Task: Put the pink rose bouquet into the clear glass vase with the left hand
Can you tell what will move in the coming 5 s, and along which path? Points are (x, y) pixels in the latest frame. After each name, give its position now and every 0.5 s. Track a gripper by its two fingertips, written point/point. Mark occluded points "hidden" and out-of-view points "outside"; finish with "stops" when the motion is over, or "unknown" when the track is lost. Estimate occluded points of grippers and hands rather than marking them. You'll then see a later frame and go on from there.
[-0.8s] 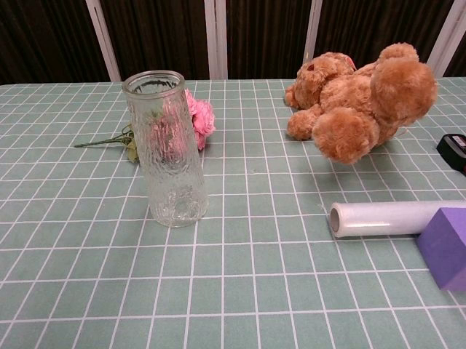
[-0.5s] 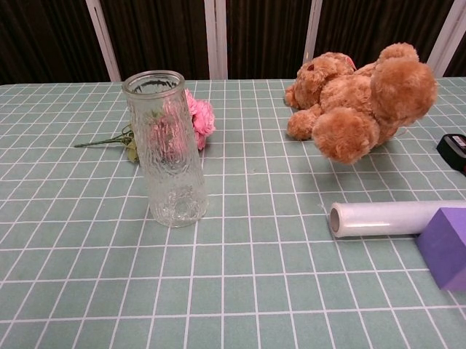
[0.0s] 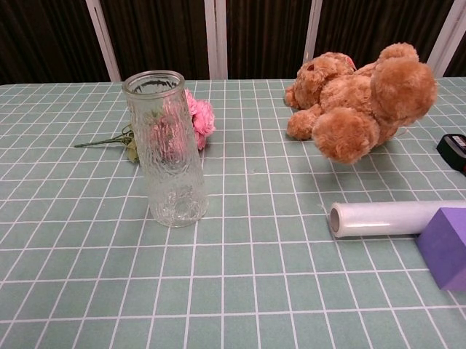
pink rose bouquet: (159, 129) (159, 129) (159, 129) (159, 129) (160, 129) (162, 130) (156, 130) (125, 93) (75, 30) (89, 4) (143, 4)
left gripper: outside outside (66, 51)/(46, 123) (146, 85)/(123, 148) (166, 101)/(148, 155) (168, 116)/(158, 149) (157, 124)/(152, 141) (126, 88)/(121, 103) outside outside outside

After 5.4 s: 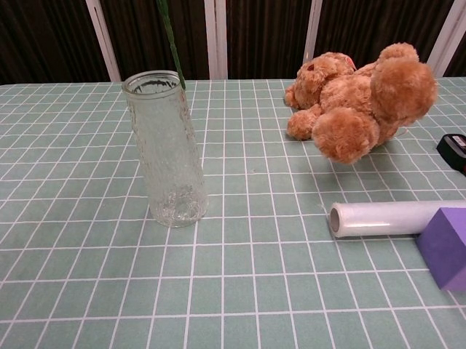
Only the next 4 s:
pink rose bouquet: (163, 6) (159, 5) (140, 4) (126, 8) (128, 23) (140, 46) (153, 55) (158, 55) (157, 55)
left gripper: outside outside outside outside outside (133, 22)/(129, 30) (111, 35)/(103, 24) outside outside

